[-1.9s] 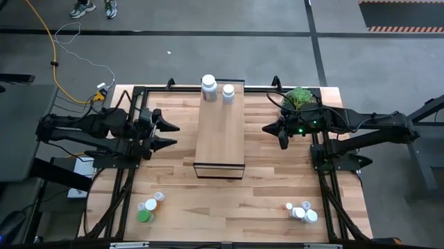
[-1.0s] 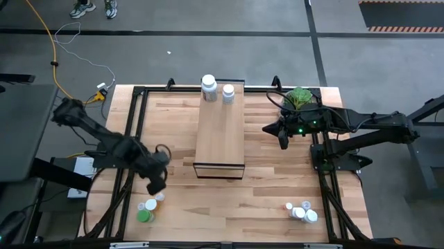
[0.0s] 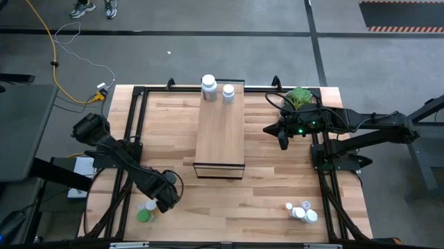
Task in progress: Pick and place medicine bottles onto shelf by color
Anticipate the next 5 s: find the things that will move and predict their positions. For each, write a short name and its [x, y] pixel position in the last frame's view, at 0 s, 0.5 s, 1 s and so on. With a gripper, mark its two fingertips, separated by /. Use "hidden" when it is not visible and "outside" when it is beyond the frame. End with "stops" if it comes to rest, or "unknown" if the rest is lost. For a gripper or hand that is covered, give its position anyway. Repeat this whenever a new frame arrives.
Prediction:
robot's left gripper: [155, 188]/[162, 200] [156, 191]/[160, 198] [155, 188]/[159, 194] [158, 156]/[162, 160] [189, 120]/[192, 125] [204, 112]/[207, 118] [206, 109]/[209, 115] [206, 107]/[209, 113] [207, 104]/[210, 113] [218, 94]/[223, 101] [224, 110]/[224, 111]

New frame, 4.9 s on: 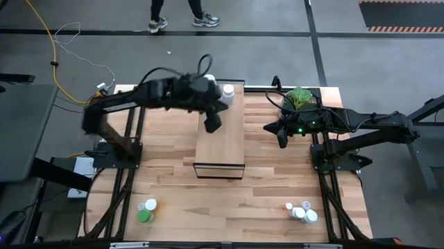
robot's left gripper: [227, 107]/[227, 107] [205, 124]/[205, 124] [210, 120]/[210, 120] [210, 116]/[210, 116] [195, 117]/[195, 117] [189, 128]/[189, 128] stops
robot's right gripper: [263, 128]/[263, 128] [263, 128]/[263, 128] [263, 125]/[263, 125] [264, 125]/[264, 125] [263, 127]/[263, 127] [263, 129]/[263, 129] [269, 148]/[270, 147] [300, 184]/[312, 179] [307, 198]/[322, 195] [299, 205]/[314, 204] [303, 207]/[316, 205]

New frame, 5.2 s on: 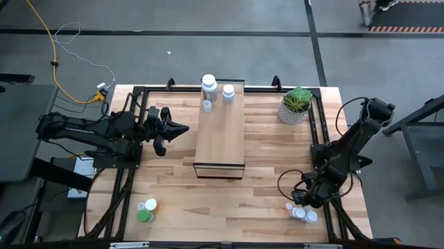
small clear vial with pale cap: [305, 206] [305, 206] [310, 205] [294, 187] [263, 158] [232, 130] hidden hidden hidden hidden hidden
robot's left gripper: [189, 128]/[189, 128] [189, 126]/[189, 126] [189, 126]/[189, 126] [189, 125]/[189, 125] [189, 125]/[189, 125] [191, 125]/[191, 125] [212, 131]/[212, 131] [221, 116]/[221, 116] [224, 118]/[224, 118] [222, 108]/[222, 108] [225, 116]/[225, 116]
robot's right gripper: [303, 207]/[316, 205] [304, 206]/[313, 205] [306, 208]/[312, 207] [297, 182]/[302, 182] [260, 143]/[264, 141] [232, 123]/[235, 120] [232, 124]/[235, 121] [228, 122]/[231, 119] [227, 119]/[231, 115] stops

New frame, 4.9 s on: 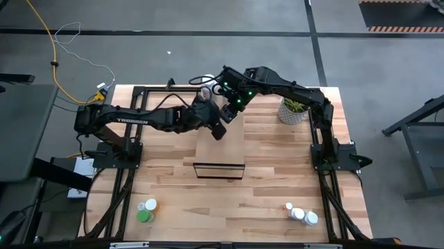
robot's left gripper: [224, 114]/[224, 114] [225, 120]/[225, 120] [202, 119]/[202, 119] [175, 109]/[175, 109] stops
robot's right gripper: [224, 117]/[228, 114] [226, 114]/[229, 110] [219, 109]/[221, 105] [214, 110]/[217, 105] [213, 108]/[216, 104] [215, 105]/[219, 101] [215, 105]/[219, 102] [214, 108]/[218, 104] [213, 110]/[221, 103] [221, 117]/[229, 104] [241, 149]/[246, 135]

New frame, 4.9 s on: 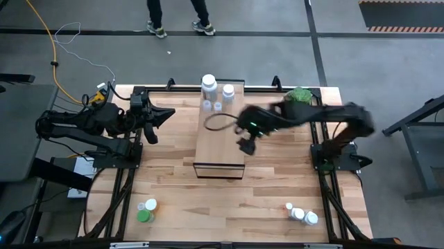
robot's left gripper: [175, 110]/[175, 110] [176, 112]/[176, 112] [176, 112]/[176, 113] [178, 107]/[180, 122] [181, 112]/[184, 130] [151, 168]/[159, 185] [146, 192]/[160, 203] [147, 198]/[160, 208] [145, 196]/[158, 207] [147, 201]/[158, 210] [149, 203]/[157, 211]
robot's right gripper: [237, 143]/[242, 128] [249, 155]/[249, 141] [249, 155]/[248, 140] [249, 156]/[249, 142] [249, 156]/[249, 142] [252, 159]/[253, 145] stops

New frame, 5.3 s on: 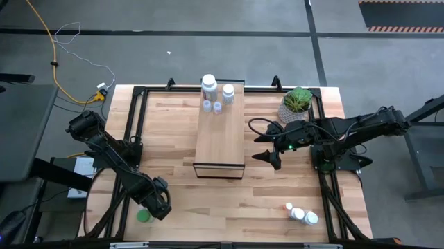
orange pill bottle with white cap: hidden [150, 195] [154, 181] [159, 174] [162, 173] [165, 172] hidden hidden hidden hidden hidden
robot's left gripper: [150, 203]/[156, 210] [151, 195]/[157, 202] [148, 175]/[155, 181] [160, 170]/[166, 176] [162, 168]/[168, 176] [163, 166]/[170, 176] [163, 166]/[167, 174] [163, 173]/[163, 173] stops

